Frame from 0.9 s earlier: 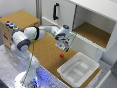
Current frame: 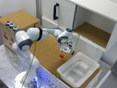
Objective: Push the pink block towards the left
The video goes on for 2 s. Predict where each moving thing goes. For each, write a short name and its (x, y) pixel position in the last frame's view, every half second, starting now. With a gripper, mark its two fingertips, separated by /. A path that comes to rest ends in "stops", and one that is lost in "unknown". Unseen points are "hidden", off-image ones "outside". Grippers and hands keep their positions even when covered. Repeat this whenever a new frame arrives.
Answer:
gripper: (68, 52)/(62, 50) (69, 53)/(63, 51) (68, 54)/(66, 53) (67, 54)/(67, 54) (65, 55)/(65, 55)

